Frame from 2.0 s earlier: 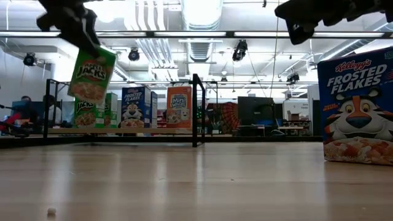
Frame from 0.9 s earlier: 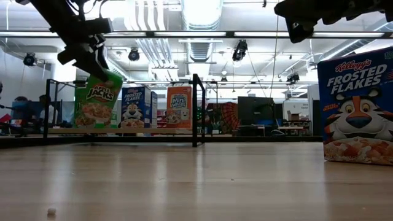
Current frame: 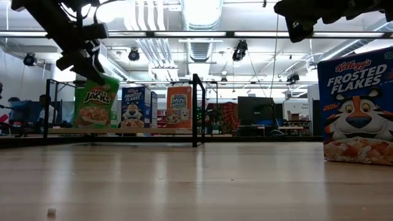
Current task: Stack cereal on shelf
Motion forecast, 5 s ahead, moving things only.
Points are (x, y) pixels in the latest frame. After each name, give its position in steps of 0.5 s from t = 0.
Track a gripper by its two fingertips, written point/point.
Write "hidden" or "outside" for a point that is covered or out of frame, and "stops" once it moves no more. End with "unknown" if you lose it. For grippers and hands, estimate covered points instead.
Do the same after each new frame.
robot's left gripper: (106, 79)/(104, 84) (106, 80)/(104, 85) (104, 81)/(101, 87) (104, 86)/(101, 92) (107, 86)/(104, 92) (107, 89)/(103, 96) (107, 87)/(104, 95) (108, 84)/(105, 91) (125, 62)/(127, 64) (130, 83)/(130, 83) (121, 91)/(121, 91)

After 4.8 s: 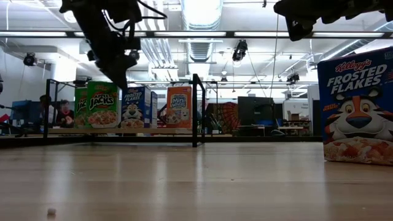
robot's left gripper: (126, 90)/(126, 90) (118, 92)/(118, 92) (115, 92)/(115, 92) (131, 78)/(131, 78) (124, 76)/(124, 76) (128, 87)/(128, 87) (111, 68)/(111, 68) (88, 87)/(88, 87) (90, 96)/(90, 96) (95, 95)/(95, 95) (94, 95)/(94, 95)
robot's right gripper: (272, 9)/(272, 9) (272, 9)/(272, 9) (272, 9)/(272, 9) (272, 9)/(272, 9) outside outside outside stops

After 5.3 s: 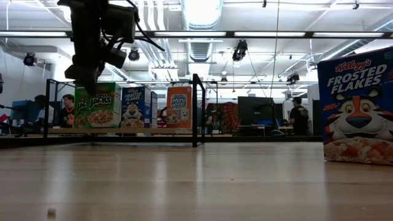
green Apple Jacks cereal box: (103, 105) (103, 105) (102, 105) (101, 105) (100, 105) (95, 105) (89, 105) (84, 105) (80, 105) (78, 106) (77, 106)
robot's left gripper: (93, 94)/(93, 94) (127, 64)/(127, 64) (138, 73)/(138, 73) (125, 85)/(125, 85) (116, 91)/(116, 91) (108, 97)/(108, 97) (103, 94)/(103, 94) (100, 93)/(100, 93) (96, 90)/(96, 90) (93, 89)/(93, 89) (90, 88)/(90, 88)

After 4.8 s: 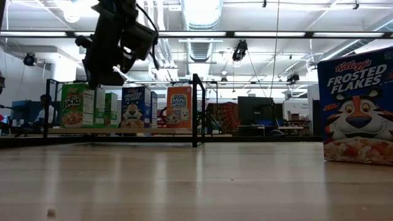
blue Frosted Flakes cereal box: (361, 107) (361, 107) (361, 107) (361, 107) (361, 107) (361, 107) (361, 107) (361, 107) (358, 101) (280, 70) (195, 48)
robot's left gripper: (92, 88)/(92, 88) (93, 87)/(93, 87) (119, 56)/(119, 56) (132, 12)/(132, 12) (128, 10)/(128, 10) (126, 10)/(126, 10) (126, 10)/(126, 10) (126, 10)/(126, 10) (126, 11)/(126, 11) (126, 11)/(126, 11) (121, 5)/(121, 5)
robot's right gripper: outside outside outside outside (271, 22)/(271, 22) (330, 56)/(330, 56) (368, 51)/(376, 61) (355, 65)/(364, 77) (353, 74)/(359, 80) (300, 42)/(306, 52) (190, 15)/(195, 26)

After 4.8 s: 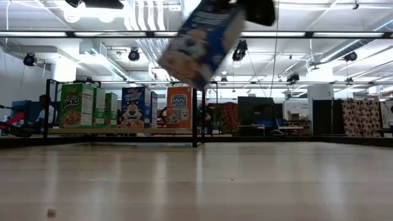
blue Frosted Flakes cereal box: (203, 42) (183, 56) (163, 70) (151, 83) (148, 94) (152, 99) (161, 101) (170, 103) stops
robot's left gripper: (124, 8)/(124, 8) (118, 1)/(118, 1) (118, 0)/(118, 0) (118, 0)/(118, 0) (118, 0)/(118, 0) outside outside outside (120, 3)/(120, 3) (133, 6)/(133, 6) (154, 2)/(154, 2)
robot's right gripper: (219, 17)/(226, 31) (180, 27)/(185, 34) (170, 51)/(175, 53) (156, 70)/(160, 70) (155, 81)/(158, 81) (154, 81)/(157, 80) (151, 79)/(156, 79) (148, 76)/(154, 76) (155, 41)/(158, 44) (178, 39)/(179, 41) (223, 25)/(222, 28)

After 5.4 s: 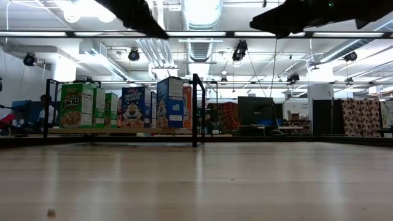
robot's left gripper: (168, 34)/(168, 33) (171, 59)/(165, 63) (171, 70)/(161, 72) (174, 71)/(165, 72) (174, 81)/(163, 82) (177, 79)/(168, 80) (177, 79)/(167, 80) (174, 82)/(164, 82) (175, 83)/(165, 83) (176, 85)/(165, 86) (174, 79)/(165, 80)
robot's right gripper: (249, 22)/(246, 25) (262, 21)/(259, 24) (263, 27)/(260, 31) stops

